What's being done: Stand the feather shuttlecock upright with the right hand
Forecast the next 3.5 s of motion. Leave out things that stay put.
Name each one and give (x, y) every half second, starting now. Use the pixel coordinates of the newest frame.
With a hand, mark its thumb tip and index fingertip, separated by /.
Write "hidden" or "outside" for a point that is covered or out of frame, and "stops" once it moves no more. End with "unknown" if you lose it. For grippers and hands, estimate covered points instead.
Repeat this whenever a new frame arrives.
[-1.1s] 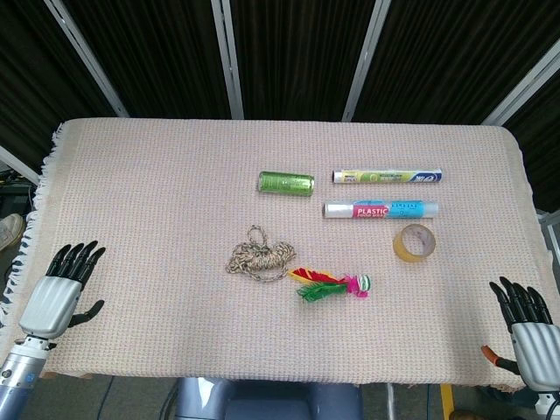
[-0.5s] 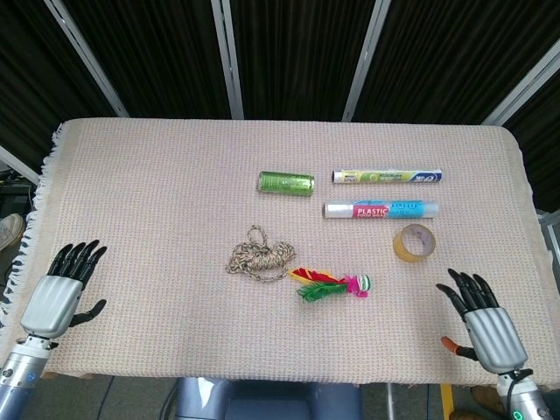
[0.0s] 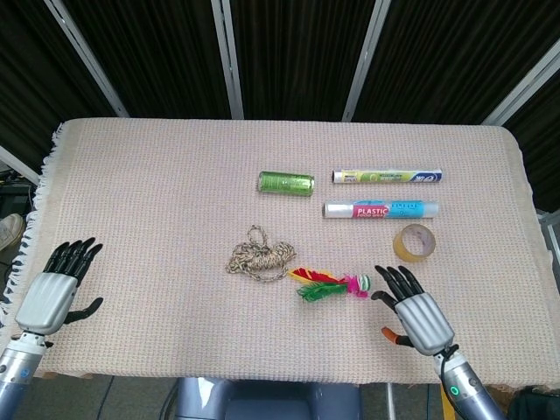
colorful feather shuttlecock: (331, 284) (331, 284) (331, 285) (331, 285) (340, 279) (374, 265) (382, 263) (382, 263)
left robot hand: (101, 299)/(101, 245) (98, 297)/(97, 243) (95, 293)/(93, 239) (90, 290)/(88, 237) (88, 291)/(85, 237) (90, 296)/(88, 242) (97, 300)/(96, 245) (96, 297)/(95, 242)
right robot hand: (383, 329)/(372, 297) (350, 318)/(340, 285) (326, 310)/(313, 284) (313, 305)/(304, 289) (333, 293)/(326, 280) (386, 276)/(377, 257) (424, 282)/(415, 233) (480, 318)/(493, 255)

